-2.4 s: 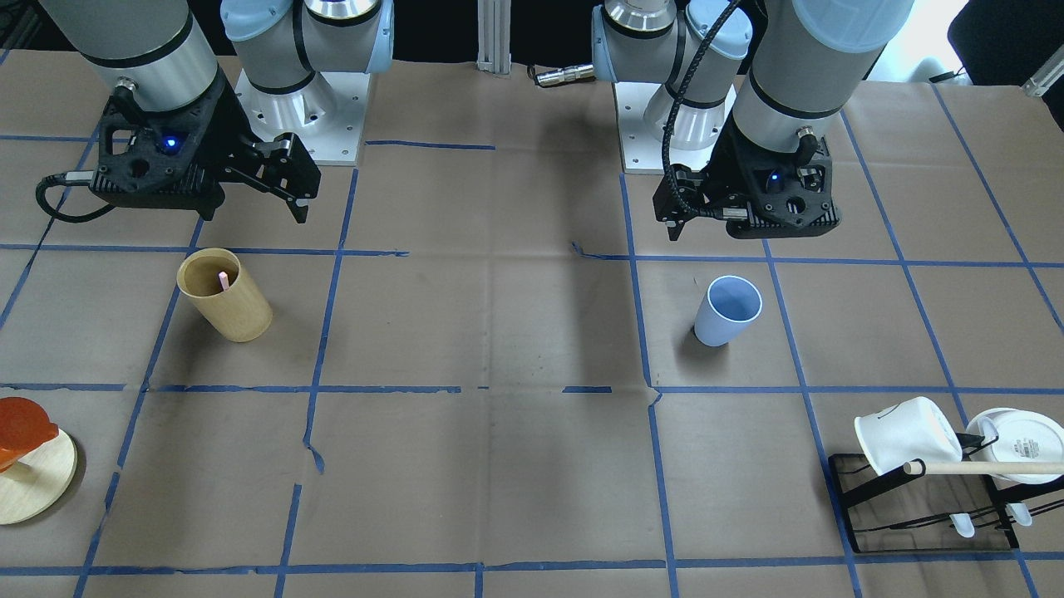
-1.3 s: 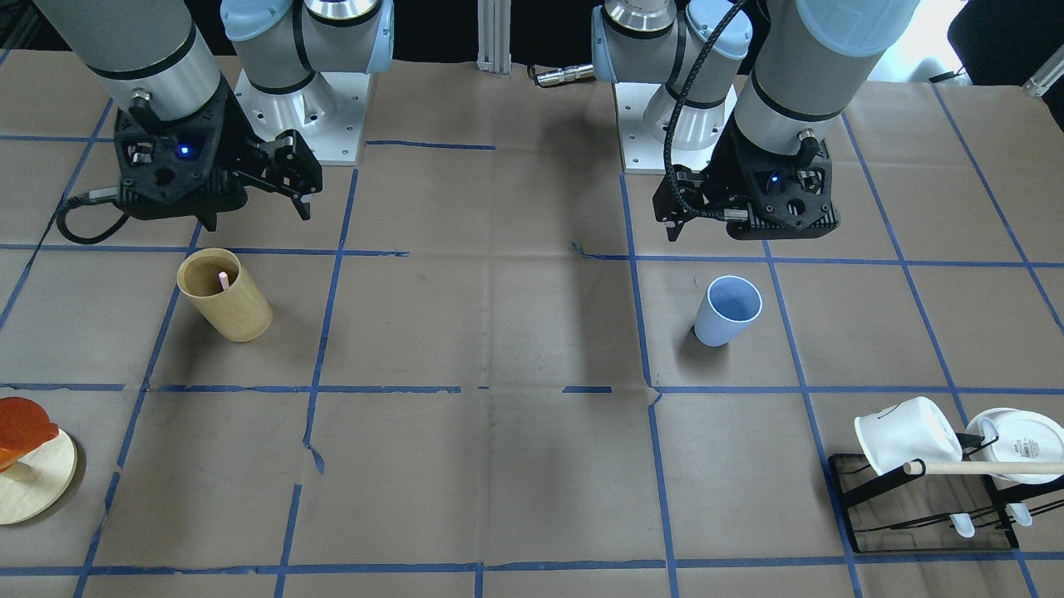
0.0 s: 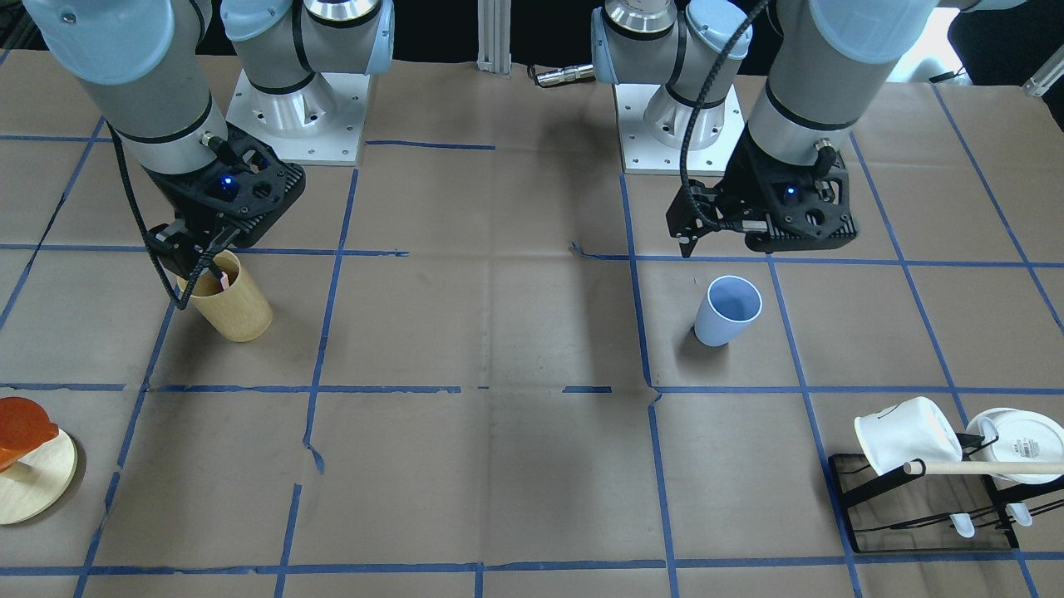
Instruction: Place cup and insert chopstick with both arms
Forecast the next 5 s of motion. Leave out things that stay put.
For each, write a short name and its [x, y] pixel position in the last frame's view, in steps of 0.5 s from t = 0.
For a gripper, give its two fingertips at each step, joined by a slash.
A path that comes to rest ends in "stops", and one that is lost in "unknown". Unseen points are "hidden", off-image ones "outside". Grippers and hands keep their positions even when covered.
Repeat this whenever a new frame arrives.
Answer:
light blue cup: [726, 311] [726, 311] [726, 311] [726, 311] [726, 311] [722, 313] [640, 343] [572, 365] [506, 370] stops
pink chopstick: [231, 302] [231, 302] [231, 302] hidden hidden hidden hidden hidden [197, 301] [195, 287] [216, 282]
robot's left gripper: [778, 266]/[707, 270] [759, 295]/[696, 294] [747, 300]/[688, 299] [730, 293]/[677, 292] [713, 296]/[695, 296] [704, 300]/[701, 300] [626, 320]/[623, 321] [521, 353]/[518, 353] [481, 351]/[478, 351] [479, 356]/[476, 356] [496, 351]/[454, 350]
robot's right gripper: [266, 223]/[217, 277] [275, 247]/[228, 299] [259, 250]/[210, 302] [255, 251]/[206, 300] [256, 257]/[210, 305] [250, 266]/[217, 300] [233, 285]/[228, 290] [220, 289]/[215, 294] [204, 273]/[198, 278] [197, 245]/[190, 251] [204, 241]/[197, 247]

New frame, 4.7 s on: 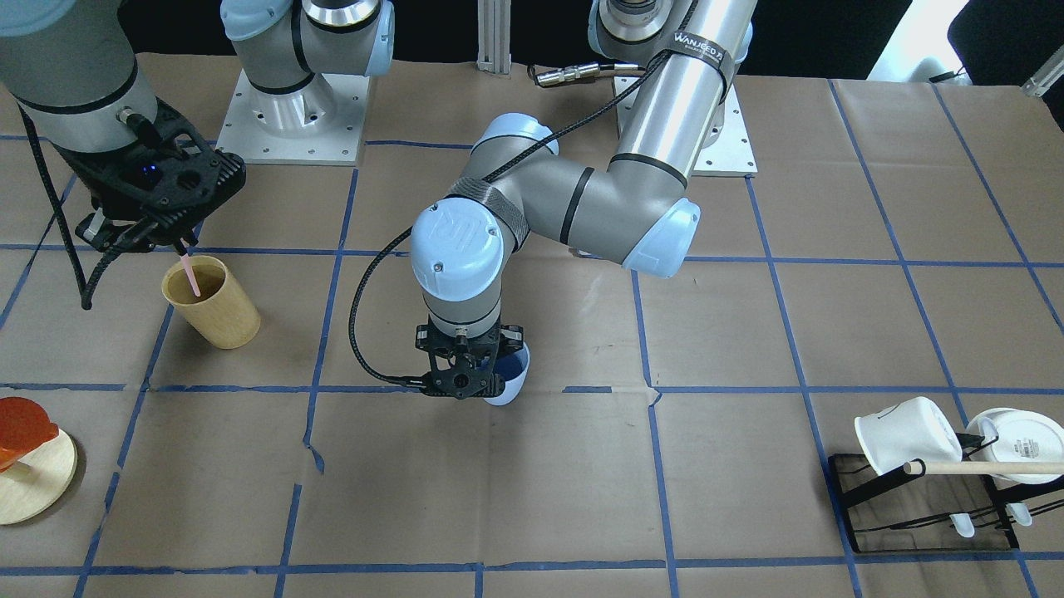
pink chopstick: [194, 282] [227, 282] [259, 281] [305, 284] [417, 301] [507, 317] [495, 327] [484, 337] [474, 345] stops
robot's left gripper: [481, 356]/[473, 356] [509, 341]/[448, 340] [634, 295]/[558, 295] [728, 270]/[650, 271] [735, 235]/[659, 237] stops
robot's right gripper: [198, 242]/[192, 247] [219, 244]/[212, 250] [262, 254]/[255, 261] [326, 244]/[320, 251] [462, 232]/[457, 239] [515, 265]/[510, 271] [514, 269]/[509, 275] [510, 273]/[506, 279] [525, 251]/[489, 294] [518, 235]/[465, 296] [328, 281]/[246, 347]

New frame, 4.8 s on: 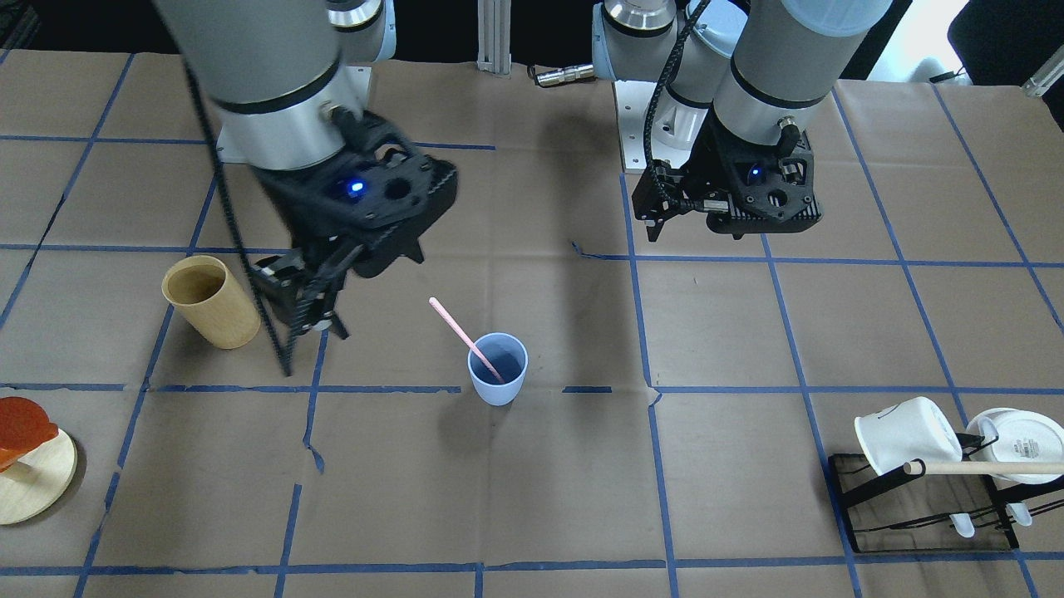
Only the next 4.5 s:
robot's left gripper: [731, 233]/[656, 235] [730, 232]/[655, 234] [731, 231]/[655, 233] [730, 228]/[655, 231] [724, 225]/[650, 227] [718, 215]/[647, 217] [737, 216]/[664, 222] [741, 208]/[668, 214] [739, 220]/[665, 225] [725, 239]/[652, 241]
robot's right gripper: [425, 258]/[359, 324] [252, 258]/[164, 308] [291, 206]/[216, 230] [290, 197]/[211, 202] [281, 189]/[200, 187] [297, 187]/[219, 185] [312, 186]/[235, 182] [318, 188]/[240, 183] [310, 189]/[231, 183] [308, 186]/[229, 179]

